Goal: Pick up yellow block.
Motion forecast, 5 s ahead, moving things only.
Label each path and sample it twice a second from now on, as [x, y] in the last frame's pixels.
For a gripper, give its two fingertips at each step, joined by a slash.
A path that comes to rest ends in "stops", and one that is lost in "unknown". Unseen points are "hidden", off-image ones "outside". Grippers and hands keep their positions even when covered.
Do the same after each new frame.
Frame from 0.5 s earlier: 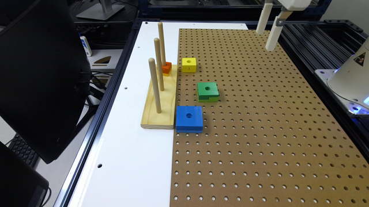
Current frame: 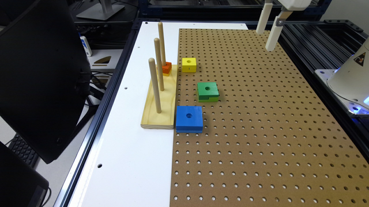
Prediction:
white robot gripper: [269, 49]/[259, 32] [265, 47]/[256, 30] [261, 45]/[252, 29] [248, 47]/[241, 30] [240, 46]/[235, 29] [232, 41]/[227, 26] [226, 40]/[222, 25] [222, 37]/[218, 23] [216, 37]/[212, 23] [208, 36]/[206, 21] [202, 33]/[200, 19]

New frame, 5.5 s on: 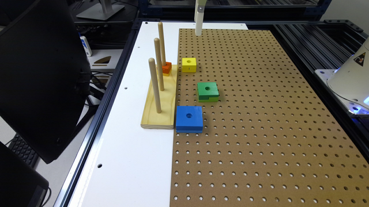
yellow block: [189, 65] [189, 65] [189, 65] [189, 65] [189, 65] [189, 65] [189, 65] [189, 65] [189, 64] [189, 60] [191, 41]
white robot gripper: [198, 35]/[197, 21] [195, 50]/[194, 36] [195, 58]/[194, 44] [193, 65]/[193, 50] [192, 69]/[191, 55] [189, 69]/[189, 54] [188, 70]/[188, 56] [188, 72]/[188, 58] [187, 72]/[188, 60] [187, 68]/[187, 56] [189, 50]/[189, 39]

